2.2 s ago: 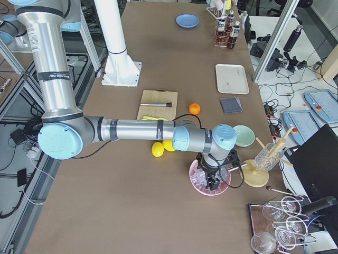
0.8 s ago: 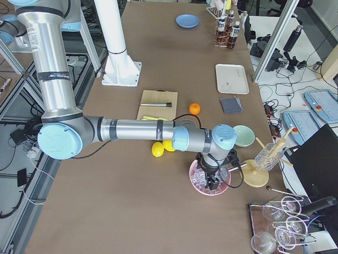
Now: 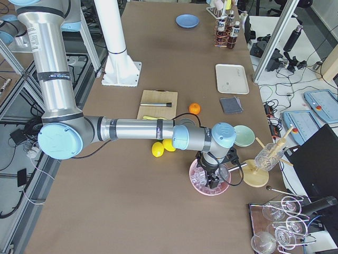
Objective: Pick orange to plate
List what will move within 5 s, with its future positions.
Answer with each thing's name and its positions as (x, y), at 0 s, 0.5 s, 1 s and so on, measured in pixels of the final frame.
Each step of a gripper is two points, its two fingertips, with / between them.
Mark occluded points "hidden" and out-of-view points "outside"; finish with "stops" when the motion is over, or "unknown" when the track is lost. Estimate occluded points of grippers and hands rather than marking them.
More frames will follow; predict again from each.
right gripper: (213, 188)/(211, 184) (214, 187)/(212, 183) (214, 186)/(212, 182) (214, 185)/(212, 180) (214, 184)/(212, 180) (213, 185)/(211, 181) (212, 186)/(210, 182) (211, 185)/(209, 181) (211, 183)/(209, 179) stops

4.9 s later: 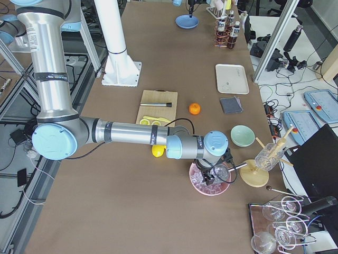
blue plate: (187, 22) (190, 34) (193, 47) (193, 60) (186, 72) (186, 74) stops
orange: (194, 108) hidden hidden hidden (194, 108) (194, 106) (194, 103) (192, 97) (187, 86) (182, 75) (182, 73)
left gripper: (191, 17)/(191, 16) (190, 29)/(190, 28) (190, 41)/(190, 40) (188, 52)/(188, 51) (182, 64)/(182, 62) (183, 63)/(182, 62) (185, 62)/(182, 60) (187, 59)/(184, 56) (190, 53)/(187, 51) (193, 47)/(190, 45) (194, 44)/(191, 42)
right gripper: (209, 185)/(207, 180) (211, 166)/(209, 161) (213, 147)/(211, 142) (212, 129)/(210, 125) (203, 117)/(201, 113) (201, 112)/(198, 108) (199, 108)/(196, 103) (195, 101)/(192, 96) (189, 90)/(187, 85) (183, 79)/(182, 74) (185, 77)/(184, 73)

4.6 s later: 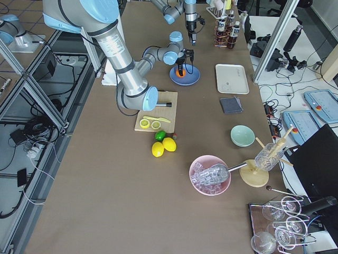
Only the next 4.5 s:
left gripper: (194, 46)/(191, 43) (194, 43)/(191, 41) (194, 40)/(192, 39) (201, 29)/(199, 26) outside outside outside outside outside outside
right gripper: (181, 76)/(180, 71) (186, 78)/(185, 73) (192, 82)/(191, 77) (210, 106)/(209, 102) (218, 148)/(216, 144) (214, 168)/(212, 164) (209, 186)/(206, 182) (207, 187)/(205, 183) (206, 188)/(204, 184) (205, 189)/(203, 185)

